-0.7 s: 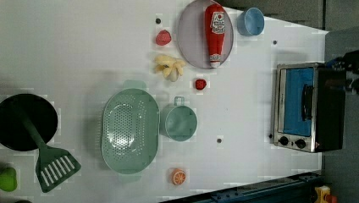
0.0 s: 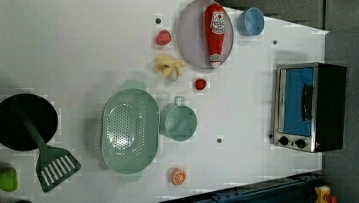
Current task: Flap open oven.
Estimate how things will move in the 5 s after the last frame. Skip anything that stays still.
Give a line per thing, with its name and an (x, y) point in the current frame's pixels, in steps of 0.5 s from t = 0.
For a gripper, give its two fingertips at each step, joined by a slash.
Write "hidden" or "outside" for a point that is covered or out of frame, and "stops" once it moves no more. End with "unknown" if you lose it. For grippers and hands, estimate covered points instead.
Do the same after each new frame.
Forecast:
blue oven door with black handle: (297, 101) (297, 101) (297, 101) (297, 101) (297, 101) (297, 101) (297, 101) (296, 101) (291, 101) (282, 101) (273, 100)
robot gripper: outside (328, 128)/(330, 133) (326, 122)/(328, 127) (323, 113)/(324, 117) (321, 105)/(321, 108) (314, 103)/(314, 107) (307, 103)/(307, 106) (302, 102)/(302, 105) (293, 100)/(293, 103) (274, 100)/(274, 104) (254, 101)/(254, 105)

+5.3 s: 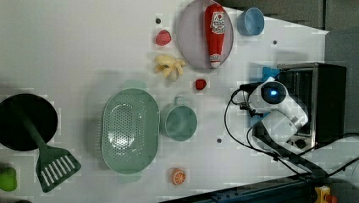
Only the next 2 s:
robot gripper: (248, 104)/(248, 108) (249, 100)/(249, 104) (255, 87)/(255, 91) (286, 77)/(287, 82) (311, 85)/(312, 90)

